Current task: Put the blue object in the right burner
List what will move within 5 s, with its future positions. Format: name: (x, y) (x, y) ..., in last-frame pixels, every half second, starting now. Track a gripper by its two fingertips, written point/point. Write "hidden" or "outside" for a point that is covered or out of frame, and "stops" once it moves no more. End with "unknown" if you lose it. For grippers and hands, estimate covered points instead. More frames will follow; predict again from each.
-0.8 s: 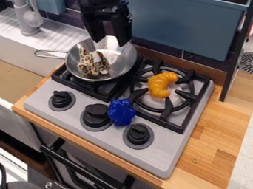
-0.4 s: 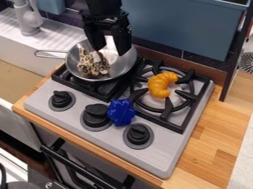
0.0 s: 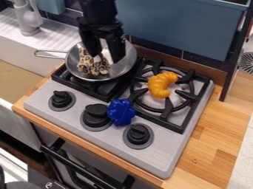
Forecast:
blue toy berry cluster: (121, 112) (121, 112) (121, 112) (121, 112) (121, 112) (122, 113) (124, 115) (131, 106) (143, 82) (150, 70) (145, 72)
black robot gripper: (94, 56)/(116, 63) (86, 63)/(107, 70) (86, 71)/(107, 79) (98, 83)/(119, 91) (106, 93)/(127, 103) (111, 103)/(129, 116) (115, 105)/(130, 116) (123, 97)/(137, 106) (134, 75)/(150, 81) (141, 63)/(157, 68) (137, 66)/(152, 71)

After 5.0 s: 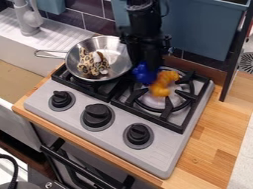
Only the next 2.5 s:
blue toy berry cluster: (145, 72) (140, 76) stops
black robot gripper: (137, 66)/(152, 71) (130, 68)/(150, 75) (128, 65)/(152, 74) (126, 62)/(154, 73) (116, 54)/(144, 62) (104, 43)/(130, 48)

